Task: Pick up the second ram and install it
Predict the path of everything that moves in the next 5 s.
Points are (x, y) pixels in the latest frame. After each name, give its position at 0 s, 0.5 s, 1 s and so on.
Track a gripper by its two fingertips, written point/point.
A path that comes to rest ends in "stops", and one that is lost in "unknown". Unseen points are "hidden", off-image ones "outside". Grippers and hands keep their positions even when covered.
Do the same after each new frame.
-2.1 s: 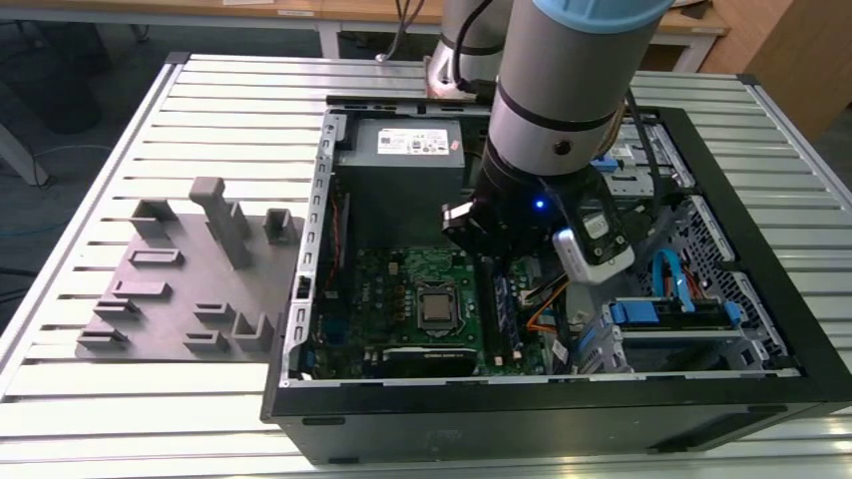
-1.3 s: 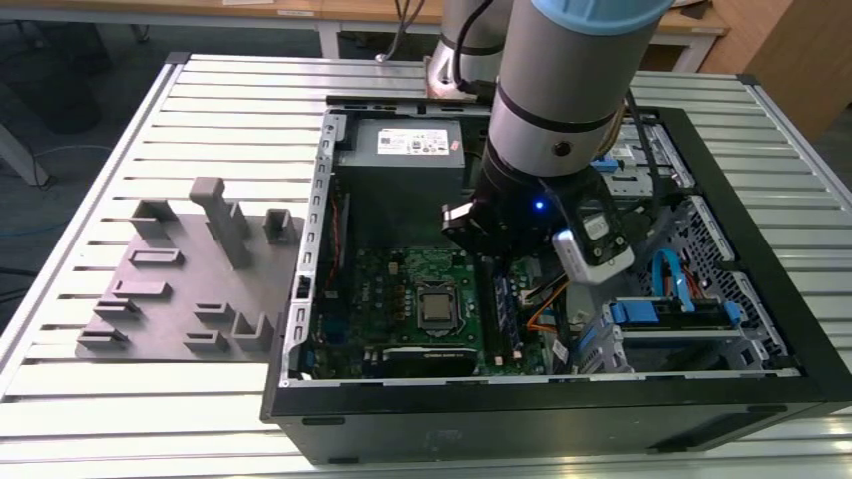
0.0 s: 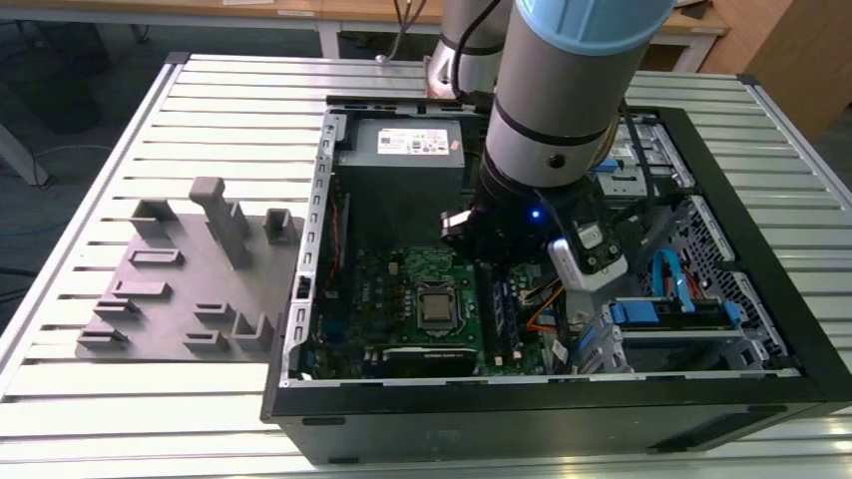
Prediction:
gripper: (496, 277)/(495, 277) (495, 280)/(494, 280) (495, 282)/(494, 282) (494, 285)/(493, 284) (493, 287)/(492, 287) (492, 290)/(491, 290) (491, 292)/(491, 292) stops

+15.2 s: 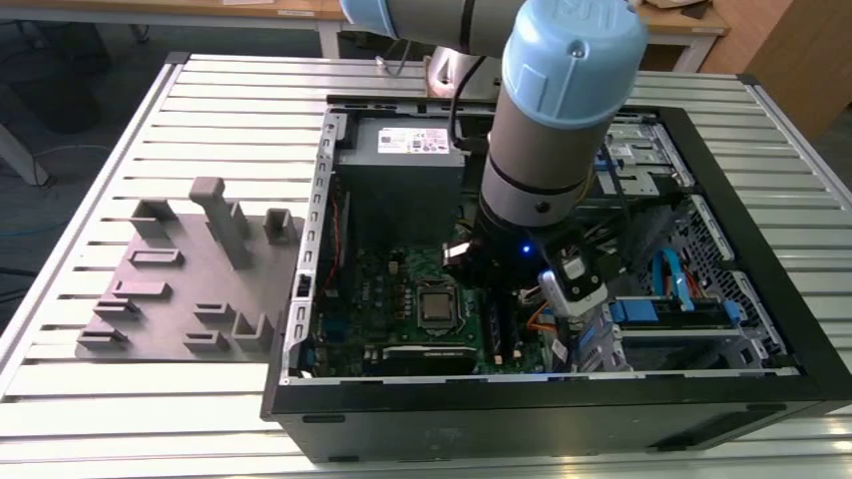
gripper: (497, 299)/(489, 299) (500, 288)/(493, 288) (499, 277)/(499, 277) (499, 276)/(499, 276) (499, 276)/(499, 276) (499, 276)/(499, 276) (497, 275)/(497, 275) (493, 262)/(493, 262) stops

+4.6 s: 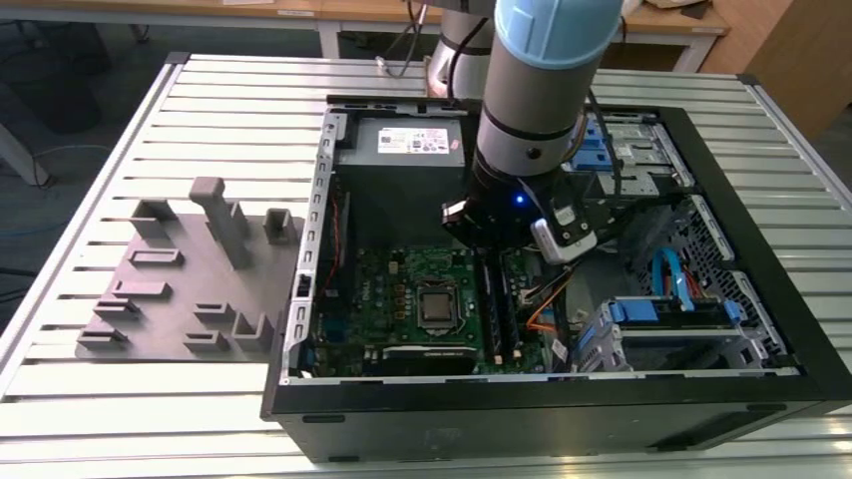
gripper: (489, 262)/(489, 262) (489, 263)/(489, 263) (490, 259)/(490, 259) (491, 267)/(491, 267) (492, 280)/(492, 280) (493, 294)/(493, 294) (494, 307)/(494, 307) (494, 311)/(494, 311) (495, 309)/(495, 309) (499, 299)/(499, 299) (501, 291)/(501, 291)

